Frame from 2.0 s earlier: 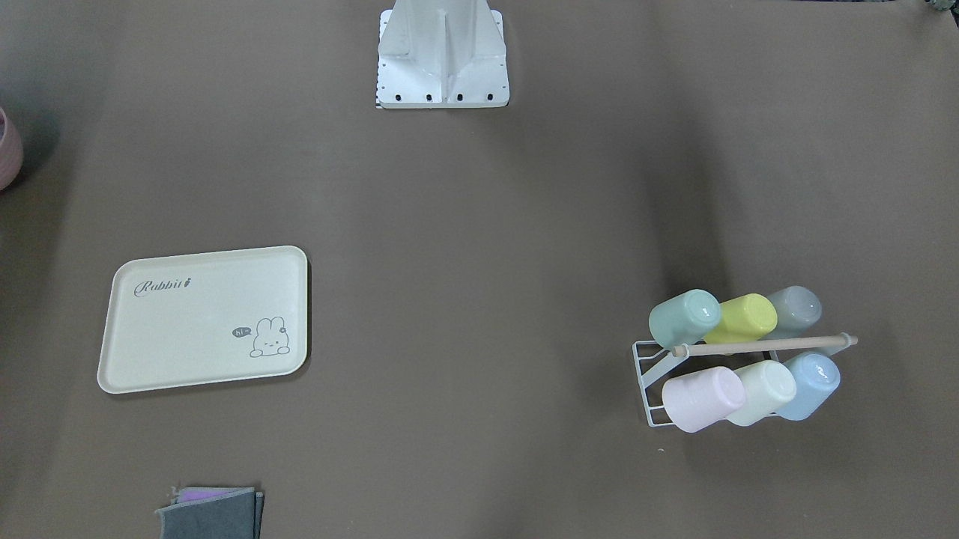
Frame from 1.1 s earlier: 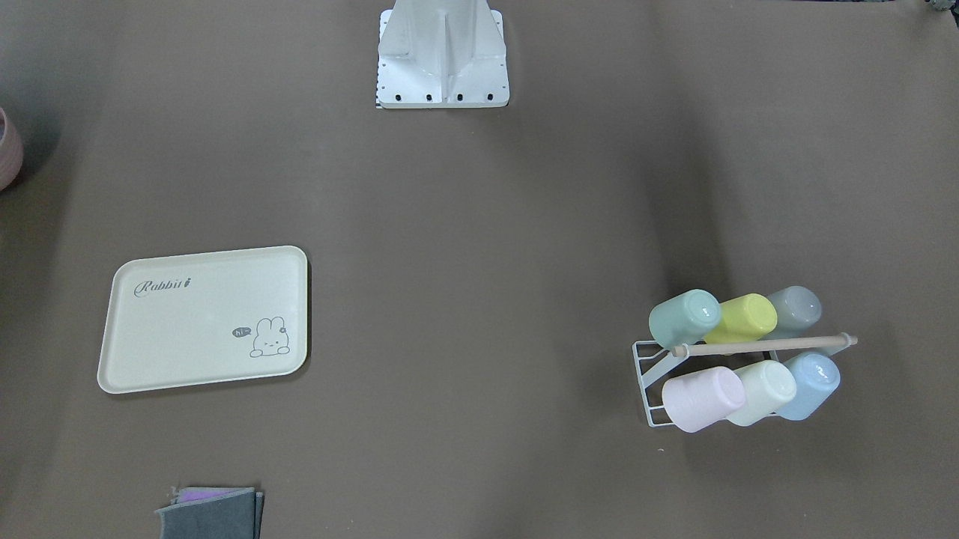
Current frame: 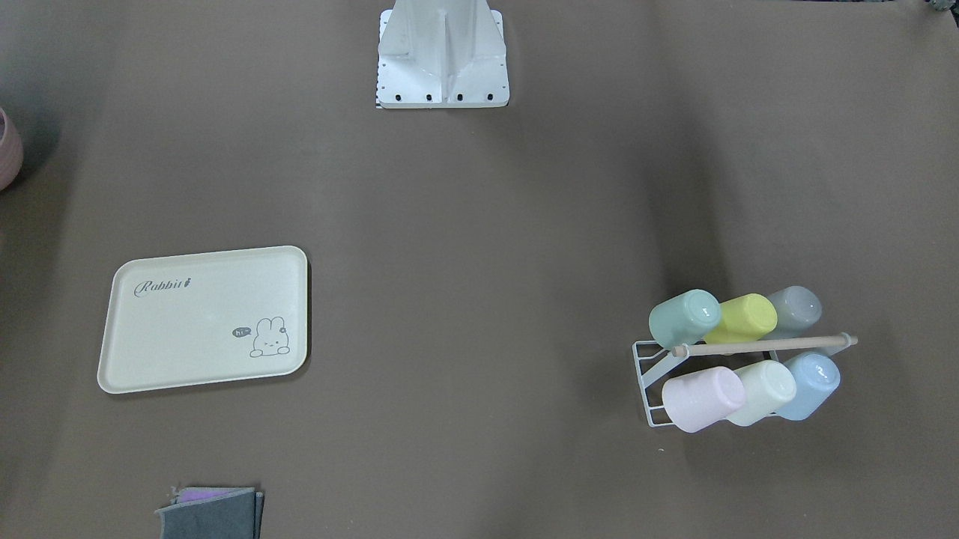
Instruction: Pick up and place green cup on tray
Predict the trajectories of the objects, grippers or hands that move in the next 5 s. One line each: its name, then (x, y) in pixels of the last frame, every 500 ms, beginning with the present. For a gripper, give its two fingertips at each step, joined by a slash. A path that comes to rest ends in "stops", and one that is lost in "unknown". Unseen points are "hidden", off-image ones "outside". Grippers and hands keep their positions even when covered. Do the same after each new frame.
robot's left gripper: outside outside outside outside/(911, 199) (838, 196)/(778, 192) (760, 174)/(700, 159) (719, 187)/(657, 162) (685, 201)/(646, 162) (651, 215)/(643, 187) (650, 233)/(663, 211) (645, 251)/(675, 231)
robot's right gripper: outside outside outside (12, 277)/outside (93, 330)/(41, 337) (113, 333)/(72, 339) (118, 332)/(84, 337) (121, 332)/(91, 337) (123, 334)/(98, 338) stops

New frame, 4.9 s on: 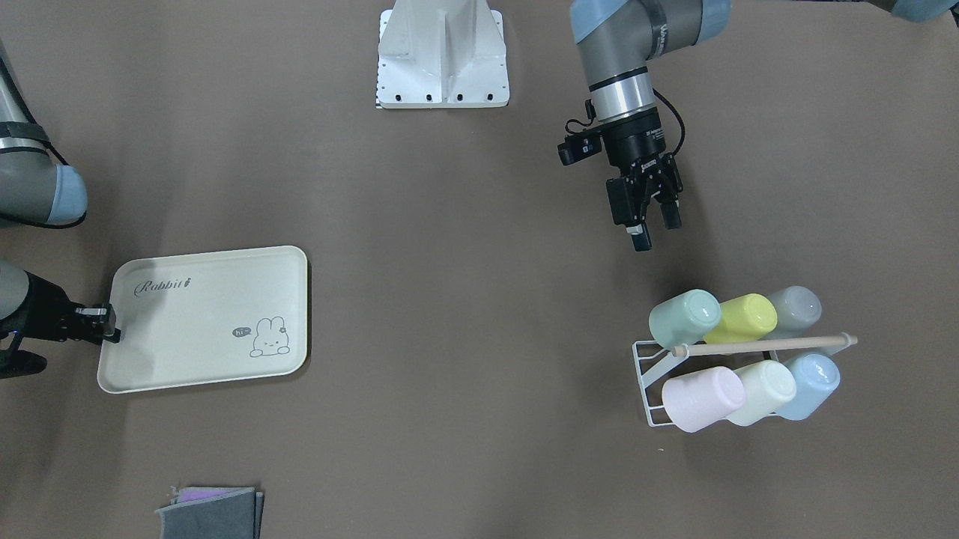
green cup: (685, 317) (685, 317) (685, 317) (685, 317) (685, 317) (686, 317) (686, 317) (687, 317) (689, 317) (697, 317) (717, 313)
cream rabbit tray: (205, 319) (209, 319) (218, 319) (275, 323) (335, 322) (409, 299) (464, 279) (468, 268) (469, 260) (463, 261) (459, 263)
robot's left gripper: (644, 248)/(672, 228) (658, 266)/(694, 244) (656, 278)/(695, 256) (647, 288)/(688, 266) (642, 301)/(685, 278) (654, 310)/(696, 286) (666, 321)/(707, 296) (669, 326)/(711, 301) (663, 331)/(706, 307) (678, 334)/(710, 315) (700, 331)/(733, 312)
robot's right gripper: (122, 336)/(102, 339) (114, 338)/(111, 338) (118, 339)/(115, 340) (144, 347)/(141, 348) (244, 327)/(242, 327) (345, 296)/(342, 296) (373, 285)/(371, 285) (382, 274)/(380, 274) (379, 272)/(376, 272) (373, 274)/(371, 274) (369, 275)/(365, 275)

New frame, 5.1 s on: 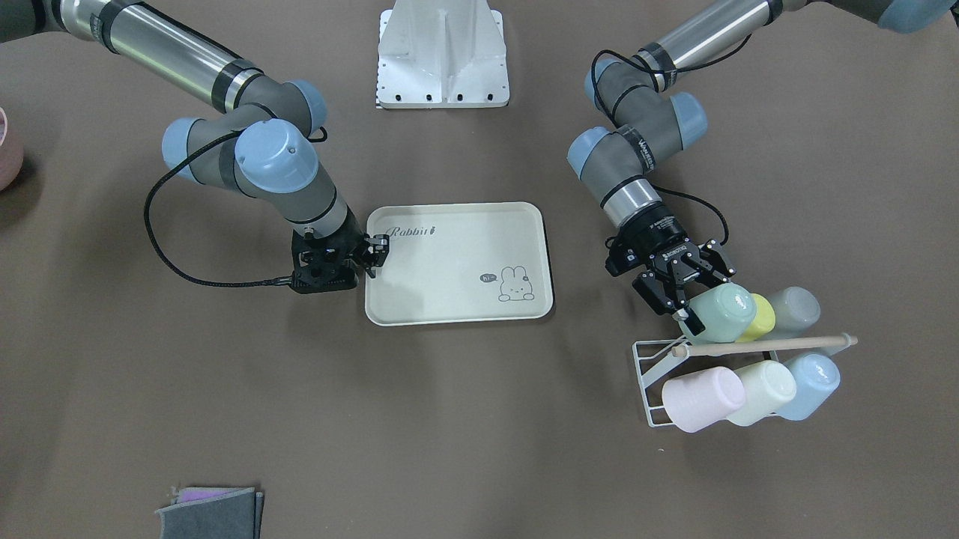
green cup: (719, 313) (723, 305) (684, 293) (640, 281) (588, 271) (504, 270) (476, 253) (450, 239) (438, 238) stops
robot's left gripper: (700, 330)/(734, 312) (703, 320)/(738, 302) (718, 284)/(754, 270) (664, 276)/(692, 274) (583, 277)/(582, 275) (505, 285)/(486, 268) (470, 259)/(451, 233) (458, 257)/(442, 227) (444, 257)/(429, 226) stops
robot's right gripper: (369, 275)/(363, 276) (378, 276)/(328, 281) (283, 303)/(226, 310) (94, 299)/(22, 309) outside outside stops

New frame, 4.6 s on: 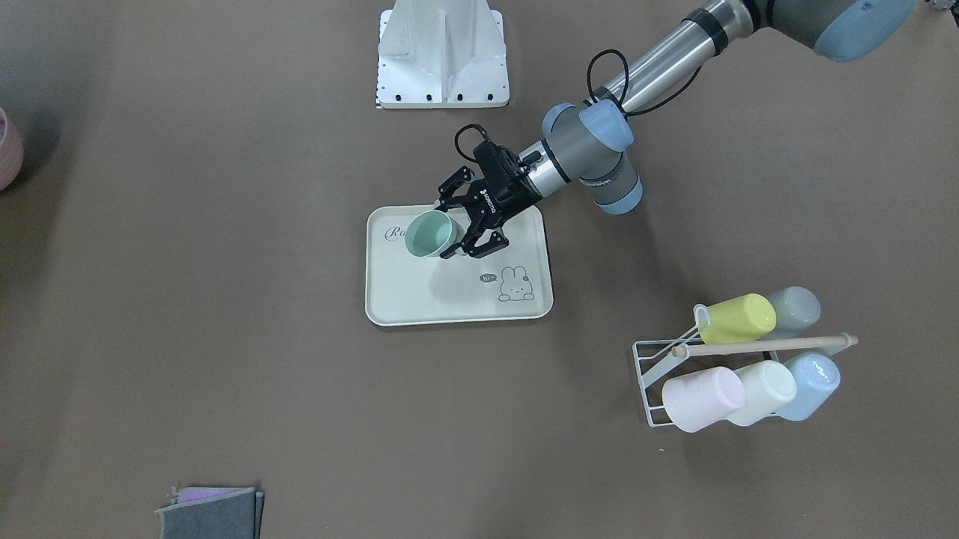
robot's left gripper: (440, 252)/(425, 220) (442, 255)/(428, 223) (444, 258)/(430, 226) (445, 258)/(429, 222) (448, 259)/(430, 217) (441, 255)/(420, 210) (415, 269)/(389, 221) (381, 273)/(345, 224) (501, 334)/(446, 289) (725, 370)/(647, 336) (943, 319)/(873, 302)

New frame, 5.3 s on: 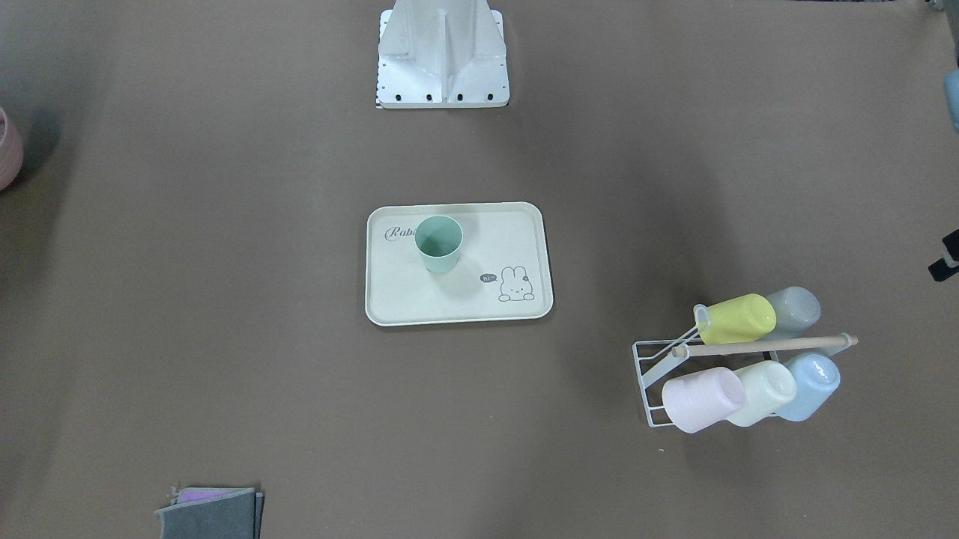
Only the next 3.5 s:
robot's left gripper: outside/(940, 263) outside outside outside stops

